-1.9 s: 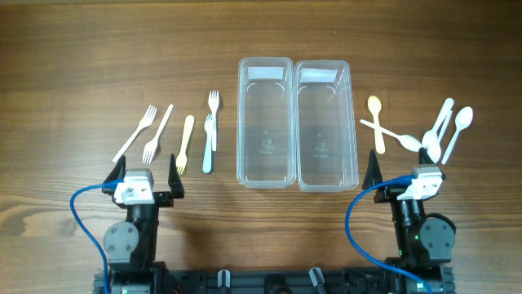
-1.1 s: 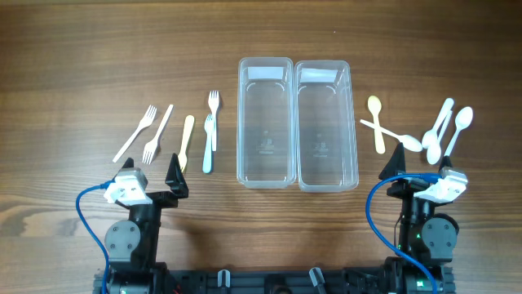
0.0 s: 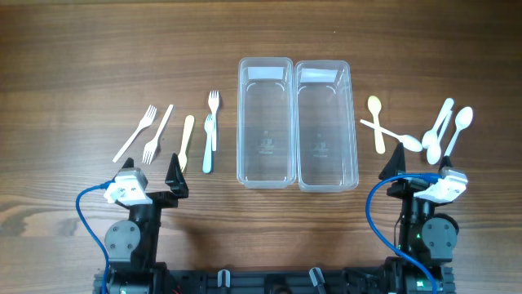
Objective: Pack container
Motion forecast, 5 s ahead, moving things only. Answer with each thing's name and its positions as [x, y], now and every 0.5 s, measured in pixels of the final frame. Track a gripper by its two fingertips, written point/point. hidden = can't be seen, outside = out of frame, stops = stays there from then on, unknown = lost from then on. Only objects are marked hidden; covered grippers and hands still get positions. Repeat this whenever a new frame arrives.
robot's right gripper: [401, 145]/[443, 157] [401, 145]/[443, 157] [401, 145]/[443, 157] [401, 145]/[443, 157] [401, 145]/[443, 157] [401, 145]/[443, 157] [401, 145]/[443, 157] [401, 145]/[443, 157] [401, 145]/[443, 157] [402, 142]/[443, 155] [402, 82]/[448, 94]

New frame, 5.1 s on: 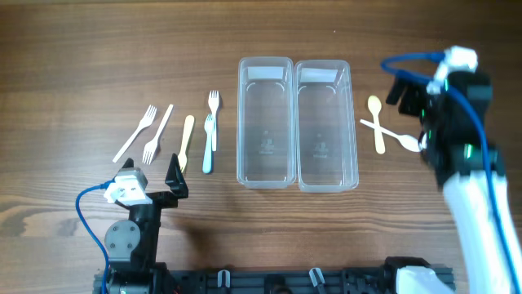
white plastic spoon: [391, 136] [391, 136] [391, 136] [391, 136] [391, 136] [392, 136] [393, 136] [399, 127] [409, 99] [369, 57] [321, 87]
robot's right gripper: [399, 72]/[445, 81] [393, 90]/[436, 81] [389, 113]/[405, 105] [401, 122]/[415, 116] [400, 124]/[412, 115] [395, 129]/[406, 120] [387, 139]/[397, 131] [392, 132]/[393, 131] [405, 102]/[406, 101] [367, 59]/[368, 59] [318, 88]/[319, 88]

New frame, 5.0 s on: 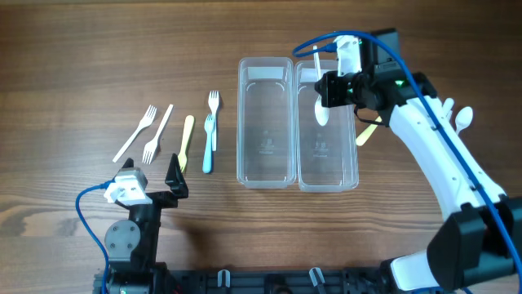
white plastic spoon: [321, 87] [322, 103] [315, 120] stops
yellow plastic spoon: [377, 123] [377, 123] [377, 123] [377, 123] [377, 123] [377, 123] [377, 123] [378, 123] [378, 123] [386, 102] [392, 74]
robot's right gripper: [318, 88]/[319, 88] [315, 100]/[328, 99] [315, 85]/[331, 85] [372, 75]/[405, 87] [389, 88]/[408, 106] [378, 110]/[392, 124] [374, 113]/[388, 127] [379, 119]/[382, 122] [380, 120]/[381, 121] [389, 96]/[391, 98] [398, 63]/[400, 64]

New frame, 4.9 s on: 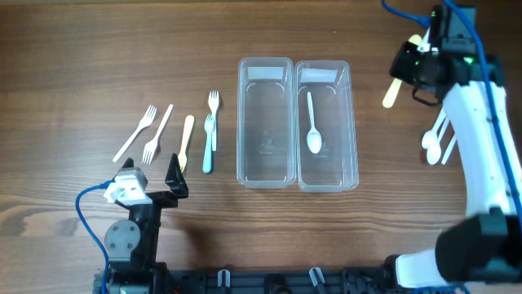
yellow plastic spoon: [403, 71] [350, 84] [337, 102] [327, 118] [325, 127] stops
robot's right gripper: [402, 65]/[405, 66] [345, 80]/[348, 80] [330, 104]/[333, 104] [326, 110]/[329, 110] [317, 108]/[342, 108] [417, 87]/[445, 96] [452, 103]/[468, 112] [439, 112]/[450, 118] [433, 112]/[445, 120] [432, 119]/[443, 127] [429, 122]/[440, 131]

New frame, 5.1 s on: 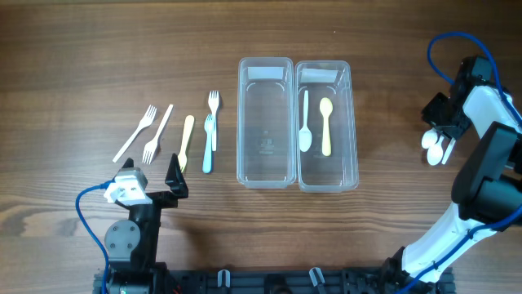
white wide-handled plastic spoon: [438, 123] [438, 123] [439, 123] [439, 123] [438, 122] [436, 120] [431, 83] [353, 82] [321, 103] [321, 123] [321, 123]
robot's right gripper: [430, 121]/[440, 130] [431, 118]/[442, 127] [436, 118]/[446, 126] [434, 118]/[444, 126] [440, 121]/[443, 123] [437, 116]/[438, 117] [429, 79]/[431, 80] [353, 78]/[356, 78] [319, 100]/[321, 100] [311, 102]/[334, 101] [403, 92]/[427, 101]

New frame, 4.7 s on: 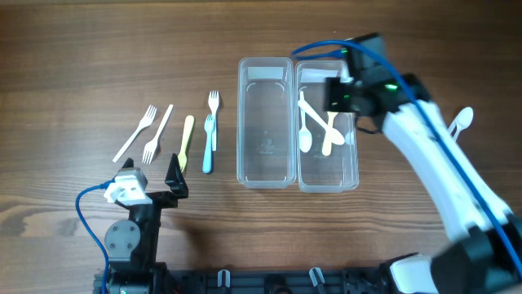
white plastic spoon: [444, 139] [444, 139] [444, 139] [444, 139] [442, 138] [435, 127] [402, 78] [331, 94] [312, 118] stops
white plastic spoon: [458, 135] [458, 135] [458, 135] [458, 135] [460, 137] [467, 141] stops
robot's right gripper: [332, 92]/[357, 93] [428, 97]/[450, 108] [446, 117]/[460, 129] [441, 125]/[453, 135] [442, 135]/[444, 136] [437, 131]/[438, 131] [402, 66]/[402, 66] [325, 92]/[329, 92] [327, 94]/[344, 96] [465, 99]/[483, 116] [475, 133]/[488, 148]

